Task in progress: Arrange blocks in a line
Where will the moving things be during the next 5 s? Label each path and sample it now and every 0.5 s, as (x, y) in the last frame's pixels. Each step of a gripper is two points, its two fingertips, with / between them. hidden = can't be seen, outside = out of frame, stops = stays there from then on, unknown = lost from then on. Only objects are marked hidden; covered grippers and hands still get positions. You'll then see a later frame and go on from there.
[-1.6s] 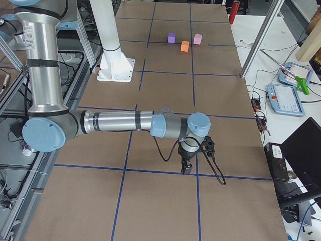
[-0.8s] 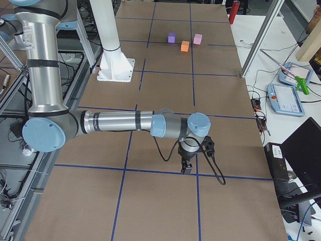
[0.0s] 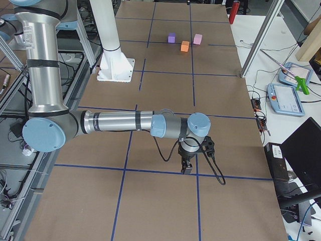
orange block: (185, 46) (185, 46) (185, 46) (185, 46) (185, 46) (185, 46) (185, 46) (186, 44) (187, 41) (187, 35) (185, 27)
robot's left gripper: (186, 4)/(186, 7) (188, 15)/(188, 19) (184, 28)/(183, 33) (183, 36)/(181, 41) (182, 41)/(181, 45) (183, 43)/(182, 48) (183, 45)/(182, 50) (183, 46)/(182, 51) (185, 45)/(184, 48) (185, 33)/(184, 36) (183, 25)/(182, 28)

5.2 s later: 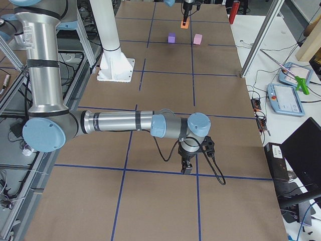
orange block: (185, 24) (187, 26) (186, 33) (185, 36) (185, 37) stops
robot's left gripper: (182, 24)/(182, 27) (184, 28)/(184, 31) (183, 36)/(183, 39) (182, 38)/(182, 40) (183, 38)/(183, 41) (183, 39)/(183, 41) (183, 38)/(183, 42) (183, 37)/(183, 42) (185, 34)/(185, 38) (189, 16)/(190, 20) outside/(187, 0)

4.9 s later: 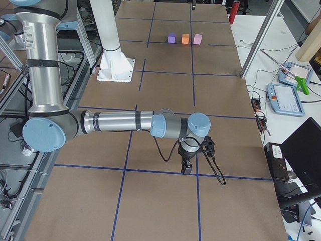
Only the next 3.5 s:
robot's left gripper: outside/(189, 2) outside outside outside stops

